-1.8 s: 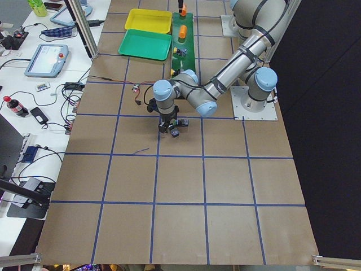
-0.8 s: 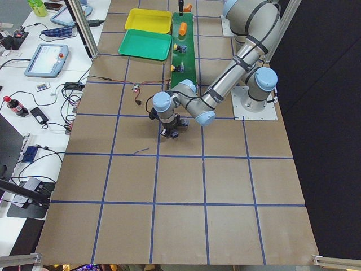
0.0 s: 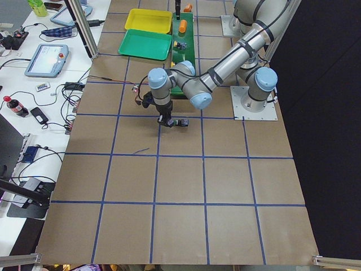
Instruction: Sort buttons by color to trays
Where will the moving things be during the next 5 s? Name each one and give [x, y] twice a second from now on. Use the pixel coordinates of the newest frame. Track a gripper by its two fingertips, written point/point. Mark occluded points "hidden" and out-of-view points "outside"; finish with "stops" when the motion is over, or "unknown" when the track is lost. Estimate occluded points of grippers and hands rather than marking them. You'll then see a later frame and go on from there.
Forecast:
green push button: [168, 122] [172, 109] [176, 95] [180, 82] [180, 82] [180, 82] hidden hidden [180, 74] [180, 72] [180, 71]
green push button: [181, 123] [181, 123] [181, 123] [181, 123] [181, 123] [181, 123] [181, 123] [181, 123] [180, 122] [178, 116] [179, 98]
yellow push button: [180, 45] hidden hidden hidden hidden hidden hidden [180, 34] [180, 32] [178, 30] [171, 20]
yellow push button: [178, 65] hidden hidden hidden hidden [178, 56] [178, 54] [178, 52] [178, 50] [178, 49] hidden
robot's left gripper: [166, 125]/[169, 119] [169, 99]/[170, 92] [178, 88]/[178, 82] [182, 86]/[181, 80] [180, 86]/[178, 76] [170, 97]/[170, 84] [175, 116]/[176, 103] [178, 126]/[180, 113] [180, 126]/[181, 117] [175, 120]/[176, 114] [166, 92]/[167, 86]
robot's right gripper: [178, 20]/[179, 13] [179, 20]/[179, 14] [179, 22]/[179, 15] [180, 23]/[181, 16] [180, 24]/[180, 16] [179, 25]/[180, 17] [181, 31]/[181, 23] [182, 34]/[182, 27] [182, 35]/[182, 30] [181, 34]/[181, 31] [169, 19]/[169, 16]

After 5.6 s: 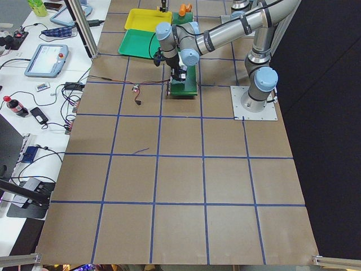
green push button: [180, 68] [180, 67] [180, 65] [180, 63] [180, 61] [180, 60] [180, 58] [180, 57] [180, 55] [180, 53] [180, 52]
green push button: [179, 76] [180, 75] [180, 75] [180, 73] [180, 71] [180, 70] [180, 68] [180, 67] [180, 65] [180, 63] [180, 61]
robot's left gripper: [178, 80]/[179, 75] [177, 78]/[178, 68] [165, 71]/[166, 58] [164, 71]/[166, 59] [165, 69]/[168, 58] [166, 61]/[169, 50] [167, 58]/[169, 47] stops
robot's right gripper: [164, 11]/[164, 9] [163, 13]/[162, 9] [162, 11]/[162, 5] [165, 12]/[164, 6] [173, 25]/[173, 19] [181, 38]/[180, 32] [180, 38]/[179, 34] [173, 30]/[172, 26] [161, 12]/[161, 8] stops

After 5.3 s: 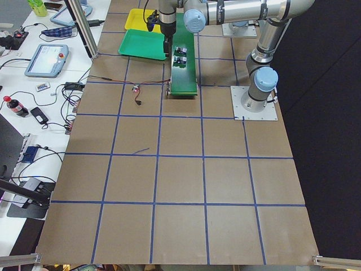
green push button: [180, 51] [180, 49] [180, 47] [180, 45] [179, 43] [177, 40] [175, 37] [167, 38] [158, 39] [154, 40] [154, 40]
green push button: [180, 60] [180, 58] [180, 56] [180, 55] [180, 53] [180, 51] [180, 49] [180, 48] [179, 46] [179, 44] [179, 43]
robot's right gripper: [161, 10]/[160, 5] [162, 10]/[161, 4] [165, 17]/[166, 12] [173, 31]/[175, 25] [180, 43]/[182, 37] [182, 45]/[183, 40] [177, 40]/[177, 37] [160, 27]/[161, 24] [156, 26]/[157, 20] [158, 25]/[160, 18] [170, 35]/[171, 28]

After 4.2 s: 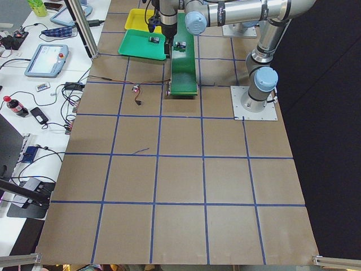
green push button: [179, 45] [179, 44] [179, 42] [179, 41] hidden hidden hidden [148, 53] stops
robot's right gripper: [156, 26]/[158, 19] [162, 28]/[163, 21] [177, 41]/[178, 33] [179, 44]/[180, 37] [176, 39]/[177, 36] [158, 26]/[159, 22] [149, 19]/[150, 16] [149, 20]/[150, 14] [151, 14]/[153, 8] [162, 2]/outside outside

